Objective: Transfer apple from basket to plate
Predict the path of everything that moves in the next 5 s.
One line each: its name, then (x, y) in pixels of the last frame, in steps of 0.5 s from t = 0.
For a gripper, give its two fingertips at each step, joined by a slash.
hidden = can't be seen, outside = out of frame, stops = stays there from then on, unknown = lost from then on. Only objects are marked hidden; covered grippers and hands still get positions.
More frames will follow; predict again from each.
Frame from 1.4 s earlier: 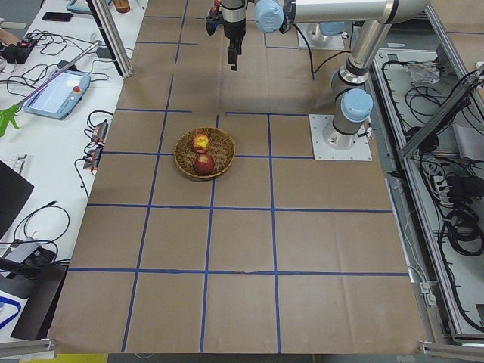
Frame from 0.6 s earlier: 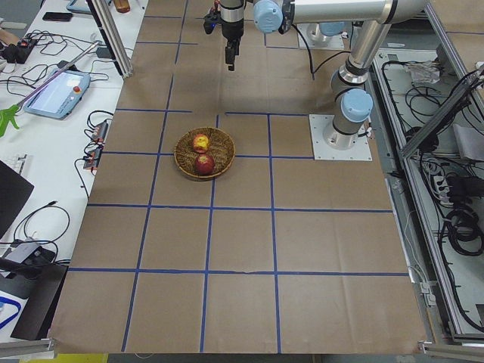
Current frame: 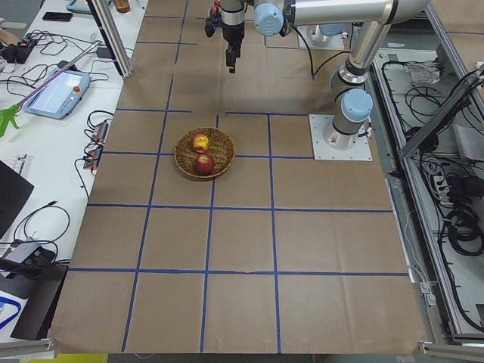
yellow-red apple: (200, 143) (200, 143) (200, 143) (200, 143) (201, 139) (202, 129) (213, 102) (227, 70) (223, 69) stops
robot's left gripper: (232, 75)/(237, 60) (221, 102)/(226, 86) (201, 130)/(208, 114) (200, 146)/(206, 130) (200, 151)/(205, 136) (198, 141)/(201, 132) (214, 100)/(217, 92) (228, 75)/(229, 68) (224, 74)/(226, 67) (221, 75)/(223, 68) (218, 72)/(221, 60)

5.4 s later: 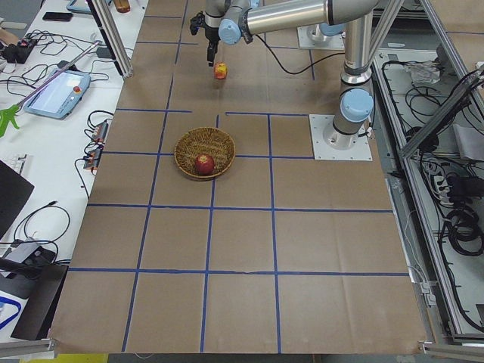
yellow-red apple: (220, 71) (220, 71) (220, 71) (220, 71) (220, 71) (220, 71) (220, 71) (217, 58) (213, 35) (214, 8) hidden
robot's left gripper: (211, 66)/(215, 53) (227, 66)/(230, 52) (241, 61)/(244, 46) (242, 61)/(244, 46) (241, 63)/(243, 48) stops
robot's right gripper: outside (227, 1)/outside (224, 28)/(225, 17) (220, 54)/(222, 42) (219, 67)/(221, 56) (220, 76)/(221, 65) (220, 77)/(221, 68) (217, 68)/(218, 61) (213, 38)/(214, 31) (216, 9)/(216, 4) outside

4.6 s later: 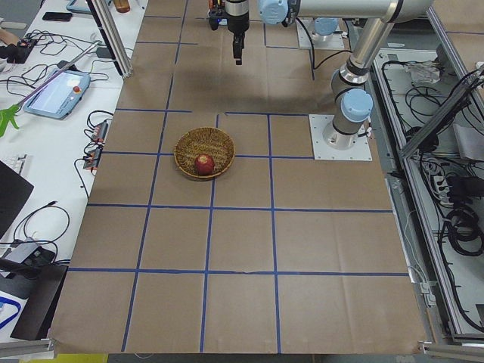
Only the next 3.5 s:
robot's right gripper: (217, 7)/(216, 1) (223, 0)/outside (224, 3)/outside (223, 4)/outside (223, 0)/outside outside outside outside

